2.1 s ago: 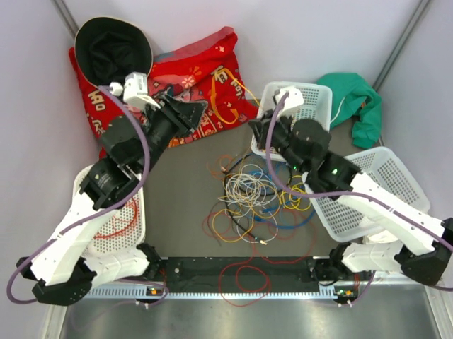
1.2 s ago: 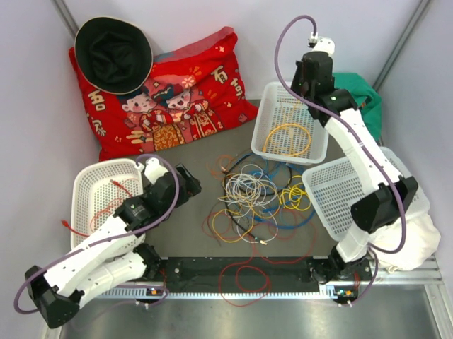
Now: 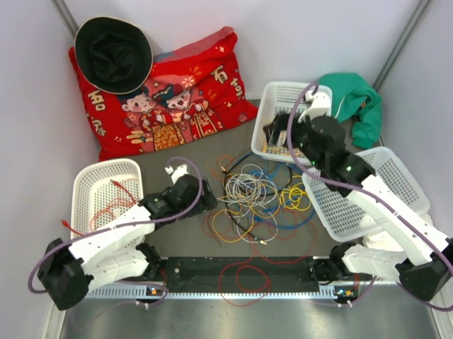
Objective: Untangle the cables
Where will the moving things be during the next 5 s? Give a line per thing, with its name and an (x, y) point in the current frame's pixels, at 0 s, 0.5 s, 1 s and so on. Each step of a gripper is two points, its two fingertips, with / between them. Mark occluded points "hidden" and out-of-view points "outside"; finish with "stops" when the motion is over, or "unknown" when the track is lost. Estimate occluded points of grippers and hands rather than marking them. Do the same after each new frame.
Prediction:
coiled white cable: (248, 194) (248, 194) (246, 195) (244, 196) (248, 195) (252, 194) (253, 193) (247, 194) (234, 189) (238, 181) (241, 184)
thin yellow wire: (239, 215) (239, 215) (238, 216) (237, 216) (244, 213) (251, 210) (255, 209) (243, 206) (226, 193) (239, 184) (240, 187)
thin black wire: (244, 194) (244, 194) (243, 194) (241, 194) (245, 192) (248, 191) (249, 189) (242, 182) (230, 167) (235, 156) (238, 157)
robot's left gripper: (195, 210)/(217, 202) (199, 213)/(220, 205) (195, 214)/(216, 206) (191, 212)/(212, 203) (199, 178)/(218, 174) (240, 175)/(251, 180) (242, 185)/(254, 192) (239, 168)/(239, 168) (213, 136)/(213, 136) (227, 123)/(227, 123) (228, 123)/(228, 123)
robot's right gripper: (265, 128)/(290, 126) (246, 195)/(268, 188) (239, 203)/(258, 197) (243, 196)/(243, 196) (252, 176)/(252, 176) (257, 179)/(257, 179) (257, 178)/(257, 178) (263, 183)/(276, 174) (267, 186)/(281, 178) (247, 167)/(261, 156) (232, 154)/(244, 144)

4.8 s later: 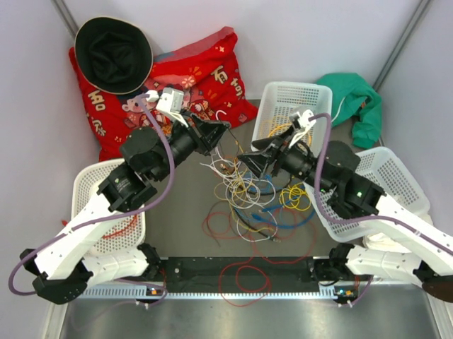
coiled white cable: (241, 184) (242, 186) (244, 201) (246, 200) (246, 200) (247, 200) (255, 192) (260, 197) stops
thin yellow wire: (239, 186) (243, 190) (262, 205) (264, 203) (264, 203) (264, 203) (271, 200) (282, 210) stops
thin black wire: (237, 157) (241, 155) (270, 132) (287, 125) (285, 125) (285, 124) (280, 120) (167, 32) (239, 99) (234, 115) (229, 131)
thin orange wire: (232, 166) (232, 166) (232, 167) (234, 167) (234, 167) (234, 167) (245, 160) (239, 166) (235, 173) stops
robot's left gripper: (228, 123)/(228, 123) (229, 130)/(229, 130) (181, 147)/(206, 143) (204, 168)/(225, 170) (226, 161)/(247, 175) (248, 155)/(249, 156) (246, 112)/(246, 112) (229, 61)/(229, 61) (238, 81)/(238, 81) (239, 89)/(239, 89) (232, 95)/(232, 95)
robot's right gripper: (238, 154)/(252, 143) (236, 138)/(236, 138) (293, 94)/(293, 94) (319, 89)/(319, 89) (308, 94)/(308, 94) (314, 101)/(314, 101) (310, 127)/(332, 119) (280, 153)/(302, 142) (253, 152)/(272, 138) (219, 150)/(238, 138) (226, 139)/(226, 139)

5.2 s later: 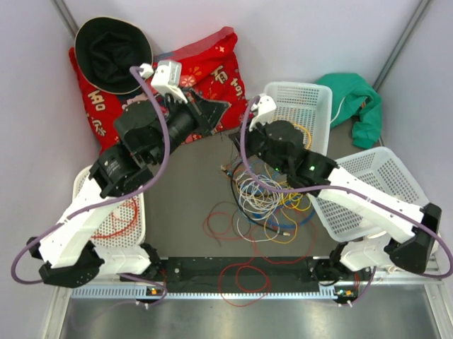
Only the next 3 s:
thin black wire: (226, 138) (267, 123) (307, 108) (345, 100) (354, 149) (343, 197) (342, 196)
robot's left gripper: (226, 103)/(226, 103) (182, 131)/(208, 125) (177, 158)/(201, 149) (189, 177)/(211, 167) (190, 180)/(212, 171) (191, 183)/(213, 174) (195, 192)/(218, 184)
robot's right gripper: (230, 134)/(230, 134) (304, 64)/(304, 64) (333, 75)/(333, 75) (391, 69)/(391, 69) (417, 70)/(417, 70) (396, 124)/(396, 124) (357, 153)/(381, 171)

